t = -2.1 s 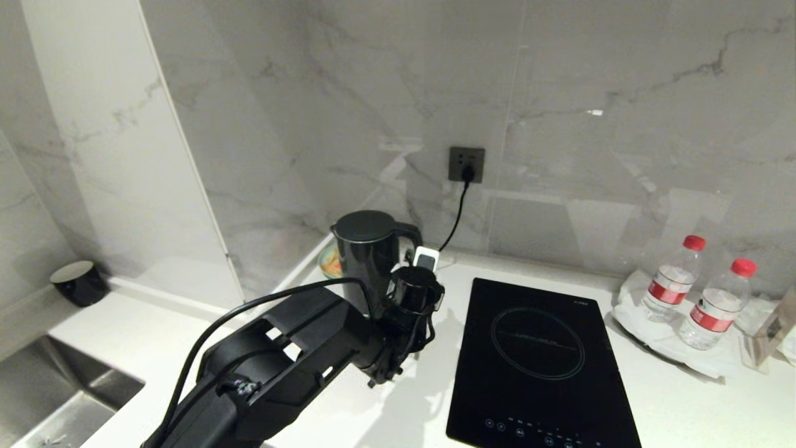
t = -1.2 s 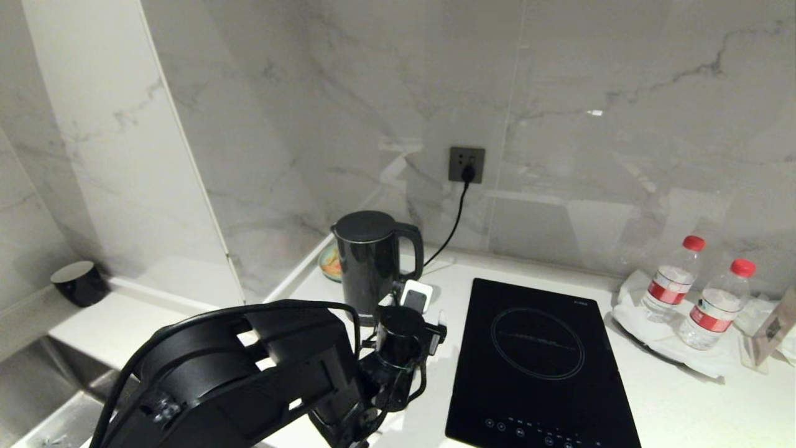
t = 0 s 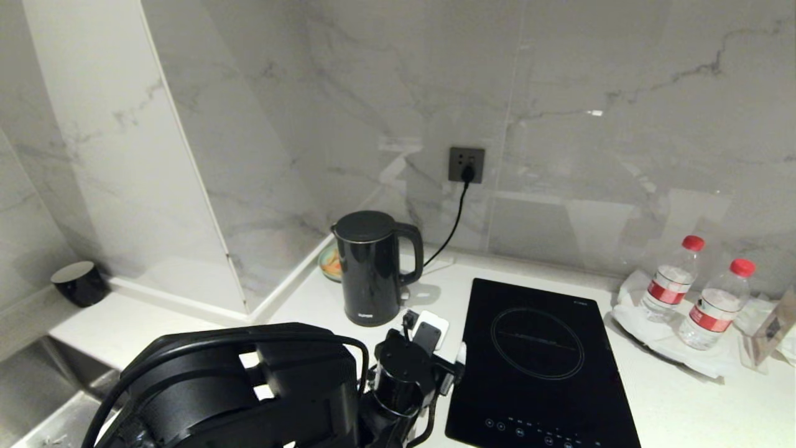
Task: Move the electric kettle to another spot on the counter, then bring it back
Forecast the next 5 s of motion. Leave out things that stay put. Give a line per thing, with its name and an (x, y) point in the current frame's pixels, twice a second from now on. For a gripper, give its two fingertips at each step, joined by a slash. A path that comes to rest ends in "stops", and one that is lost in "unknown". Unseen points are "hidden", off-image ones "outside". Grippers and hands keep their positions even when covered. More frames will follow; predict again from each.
robot's left gripper: (420, 313)/(474, 338) (414, 309)/(467, 332) (416, 305)/(469, 328) (416, 304)/(469, 326) (423, 307)/(477, 332) (416, 289)/(474, 311) (420, 293)/(481, 309) (464, 298)/(524, 318) (480, 317)/(535, 343) (495, 325)/(553, 356) (495, 317)/(554, 346)

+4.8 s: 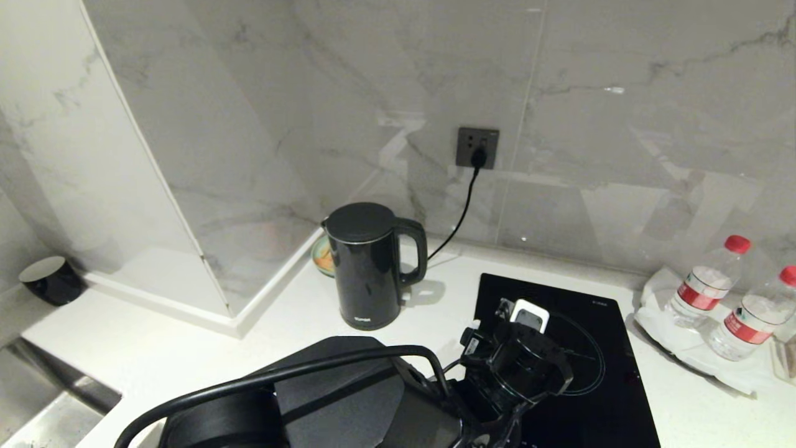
robot's left gripper: (497, 320)/(556, 350) (496, 307)/(554, 337) (484, 288)/(535, 311) (454, 285)/(501, 303) (444, 279)/(491, 294) (433, 278)/(480, 292) (426, 278)/(472, 291) (425, 282)/(470, 296) (435, 281)/(482, 295) (433, 292)/(480, 307) (424, 296)/(470, 310)

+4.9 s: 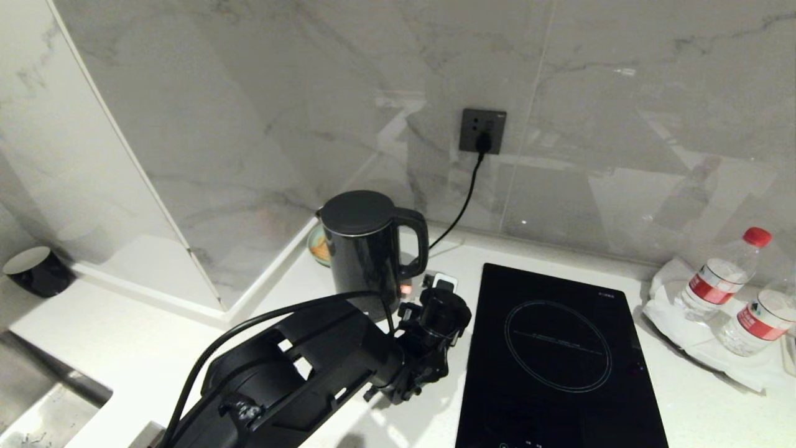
robot's left gripper: (428, 296)/(474, 311) (419, 291)/(464, 304) (418, 289)/(463, 302) (419, 285)/(464, 297) (418, 289)/(464, 302) (416, 297)/(466, 310) (415, 265)/(472, 276) (430, 238)/(489, 247) (421, 230)/(475, 236) (422, 218)/(475, 223) (418, 216)/(463, 219)

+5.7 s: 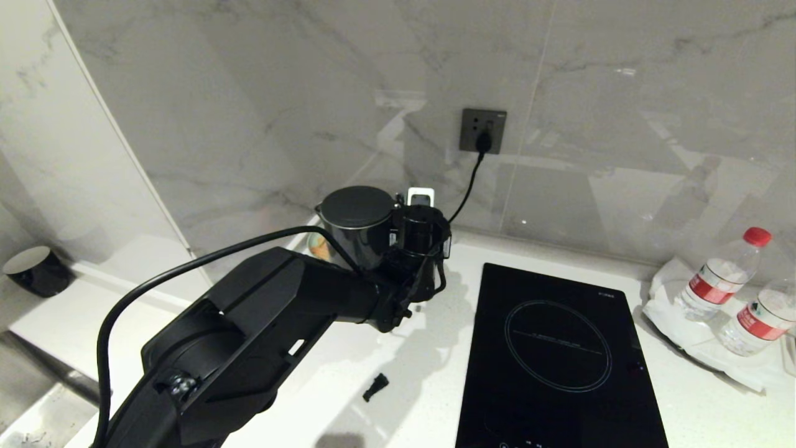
black electric kettle: (367, 250) (359, 242) (352, 227) (339, 238) (325, 250) (299, 264) (275, 279) (261, 292) (253, 298) (247, 305) (252, 308)
robot's left gripper: (434, 218)/(446, 218) (425, 206)/(436, 207) (418, 183)/(430, 183) (414, 182)/(427, 183) (401, 198)/(415, 199) (372, 207)/(388, 208) (357, 222)/(374, 224) (343, 234)/(360, 236) (335, 238)/(352, 240) (325, 244)/(342, 245) (332, 241)/(349, 242)

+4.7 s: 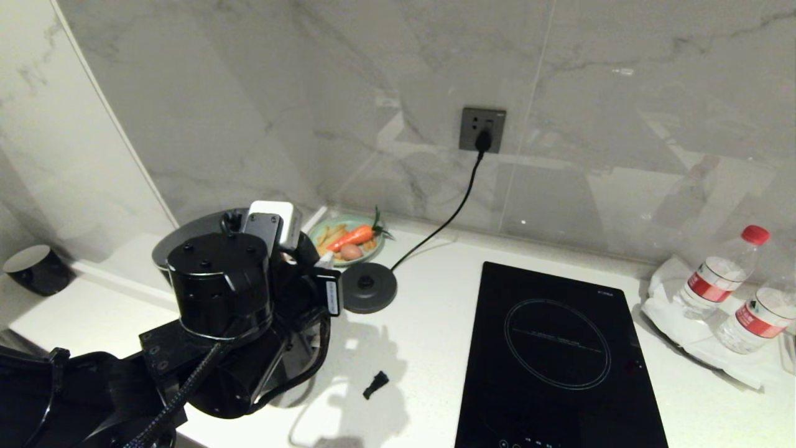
black electric kettle: (245, 307) (255, 309) (250, 317) (235, 319) (225, 320) stops
robot's left gripper: (325, 245)/(342, 247) (333, 244)/(350, 245) (326, 251)/(343, 251) (298, 252)/(315, 252) stops

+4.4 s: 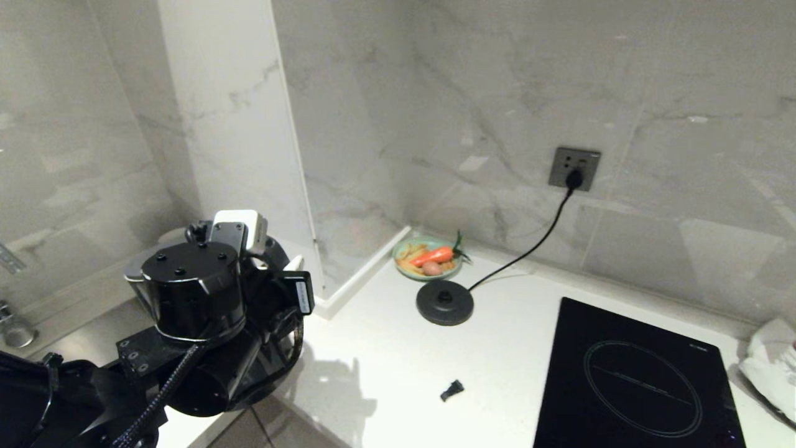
black electric kettle: (219, 320) (219, 320) (219, 320) (196, 322) (176, 322) (173, 322) (170, 324) (161, 325) (158, 326) (155, 327) (151, 329)
robot's left gripper: (292, 251)/(309, 251) (292, 251)/(309, 250) (291, 251)/(308, 251) (262, 252)/(279, 251) (234, 248)/(248, 246) (229, 259)/(242, 258) (227, 277)/(239, 275) (212, 283)/(224, 281) (204, 287)/(236, 282) (203, 298)/(251, 291) (196, 318)/(252, 310)

